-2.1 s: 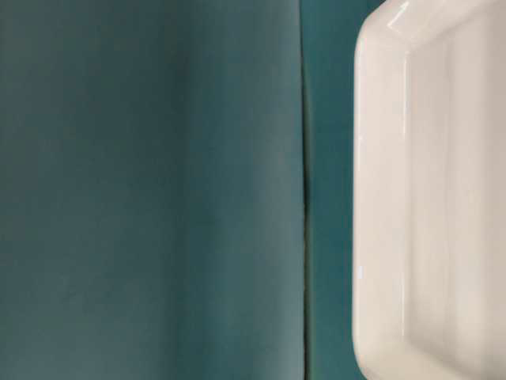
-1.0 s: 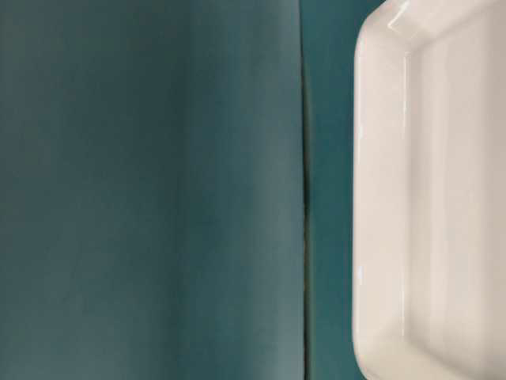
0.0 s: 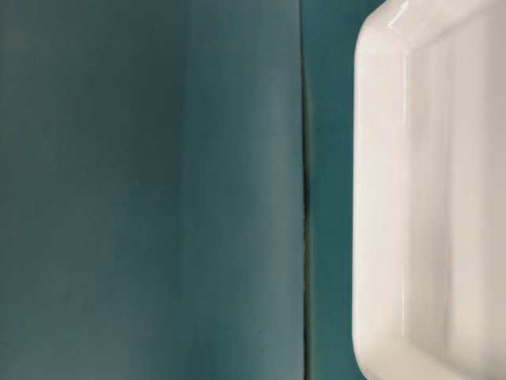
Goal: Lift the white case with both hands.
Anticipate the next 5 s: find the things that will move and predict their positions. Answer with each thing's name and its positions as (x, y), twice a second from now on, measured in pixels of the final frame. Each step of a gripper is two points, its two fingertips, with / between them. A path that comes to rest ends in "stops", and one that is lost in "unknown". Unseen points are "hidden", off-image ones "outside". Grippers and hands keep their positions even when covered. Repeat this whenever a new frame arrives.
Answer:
white case: (447, 192) (447, 192) (447, 192) (447, 192) (447, 192) (446, 192) (446, 192) (447, 191) (447, 191) (408, 189) (353, 191)
right gripper: outside outside outside (369, 15)/(360, 19) (379, 30)/(368, 35) (394, 22)/(385, 25) (426, 7)/(417, 9) (437, 5)/(427, 9) (438, 6)/(428, 10) (388, 3)/(380, 5) (355, 1)/(349, 2)

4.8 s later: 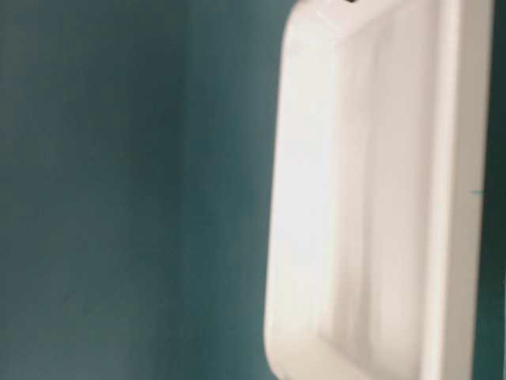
white case: (383, 188) (298, 196) (209, 201) (109, 194) (41, 183) (5, 176) hidden hidden (47, 180) (216, 180) (310, 190)

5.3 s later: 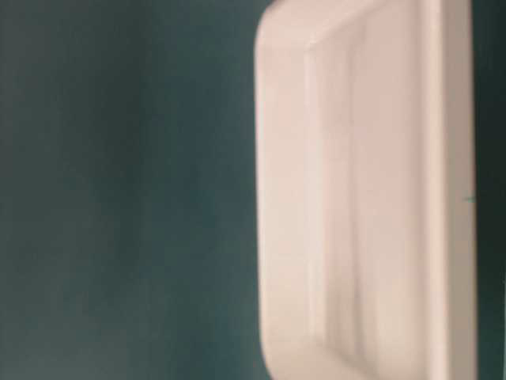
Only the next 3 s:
white case: (368, 196) (417, 182) (433, 188) (437, 194) (442, 199) (444, 202) (444, 202)

